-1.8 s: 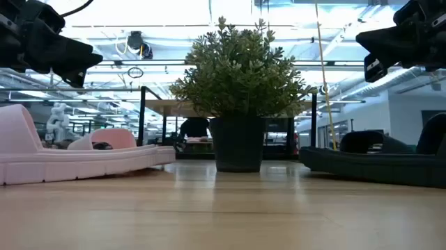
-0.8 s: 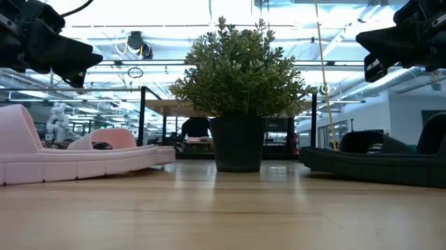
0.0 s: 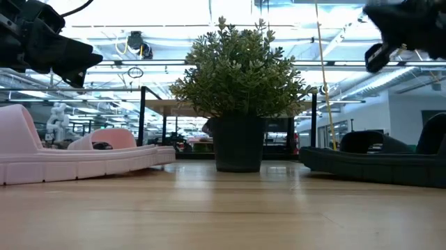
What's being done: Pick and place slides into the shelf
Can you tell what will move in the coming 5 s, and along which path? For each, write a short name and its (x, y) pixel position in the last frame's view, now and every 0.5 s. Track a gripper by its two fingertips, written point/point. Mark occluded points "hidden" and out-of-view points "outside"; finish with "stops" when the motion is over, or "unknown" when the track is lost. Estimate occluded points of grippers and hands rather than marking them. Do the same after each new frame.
robot's left gripper: (100, 59)/(90, 51) (102, 59)/(92, 52) (103, 19)/(95, 4) (104, 9)/outside outside (106, 52)/(112, 45) (117, 68)/(124, 63) (114, 78)/(123, 75) (108, 85)/(117, 83) (106, 92)/(125, 90) (101, 112)/(120, 117)
robot's right gripper: (362, 15)/(361, 16) outside outside outside outside outside outside outside outside outside outside

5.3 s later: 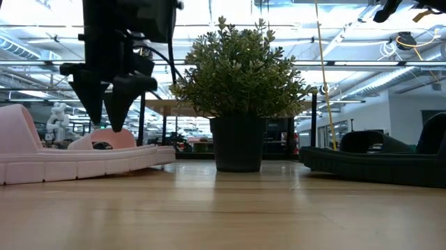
pink slide sandal: (120, 148) (120, 148) (120, 148) (119, 145) (99, 106) (135, 17) (155, 8) (187, 55) (188, 75) (178, 72) (172, 80)
robot's left gripper: (97, 123)/(115, 132) (86, 126)/(102, 138) (87, 134)/(99, 143) (95, 137)/(98, 139) (74, 111)/(74, 111) (125, 21)/(125, 21) (159, 15)/(159, 15) (186, 57)/(186, 57) (190, 74)/(190, 74) (182, 68)/(182, 68) (177, 78)/(177, 78)

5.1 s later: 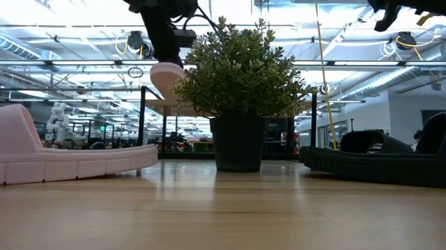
pink slide sandal: (171, 81) (171, 85) (170, 88) (169, 89) stops
robot's left gripper: (177, 79)/(177, 79) (176, 80)/(176, 80) (173, 90)/(173, 90) (174, 90)/(174, 90) (175, 90)/(175, 92) (174, 89)/(174, 92) (173, 88)/(173, 91) (173, 88)/(173, 91) (175, 89)/(175, 92) (175, 88)/(176, 92) (177, 84)/(178, 91)

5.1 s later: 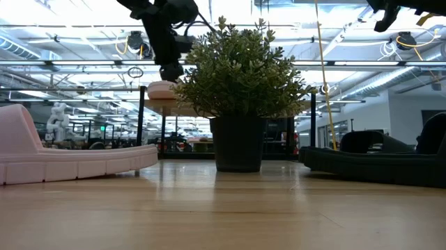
robot's left gripper: (178, 81)/(179, 88) (171, 68)/(171, 74) (133, 38)/(128, 33) (97, 2)/outside outside outside outside outside outside (13, 48)/(17, 36) outside

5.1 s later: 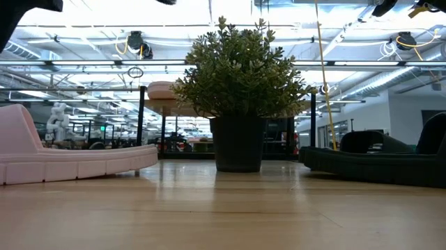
pink slide sandal: (56, 153) (56, 153) (56, 153) (56, 153) (56, 153) (56, 153) (56, 153) (66, 153) (73, 153) (80, 154) (60, 137)
robot's left gripper: outside outside outside outside outside outside outside outside (27, 132)/outside (29, 154)/(24, 158) (17, 137)/(16, 137)

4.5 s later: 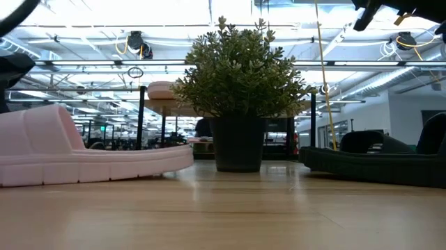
pink slide sandal: (80, 154) (60, 137) (39, 120) (33, 97) (79, 45) (115, 3) hidden hidden hidden hidden hidden
robot's left gripper: (29, 154)/(24, 158) (17, 137)/(16, 137) outside outside outside outside outside outside outside outside outside

